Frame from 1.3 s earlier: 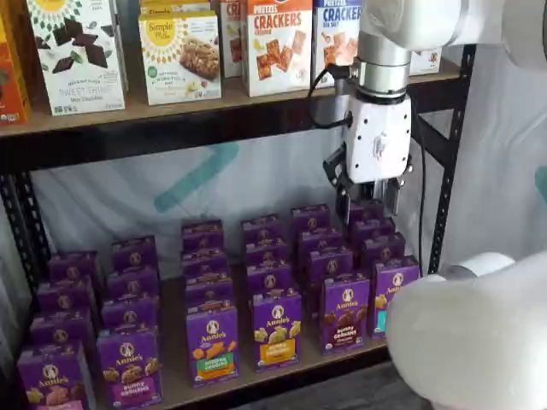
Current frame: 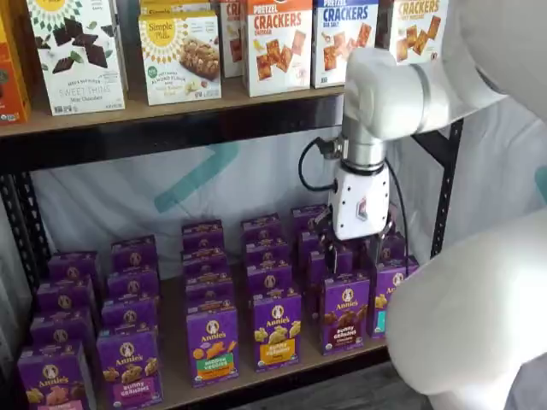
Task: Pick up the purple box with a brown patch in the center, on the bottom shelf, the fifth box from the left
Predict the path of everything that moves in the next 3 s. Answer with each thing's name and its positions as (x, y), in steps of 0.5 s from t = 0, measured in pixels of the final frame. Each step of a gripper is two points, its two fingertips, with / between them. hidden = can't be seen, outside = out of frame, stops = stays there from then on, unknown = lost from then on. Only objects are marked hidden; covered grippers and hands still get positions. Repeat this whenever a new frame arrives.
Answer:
robot gripper: (332, 273)/(375, 266) (325, 295)/(367, 287) (325, 310)/(364, 302) (323, 313)/(362, 305) (321, 306)/(359, 298) (320, 299)/(356, 292) (319, 296)/(354, 288)

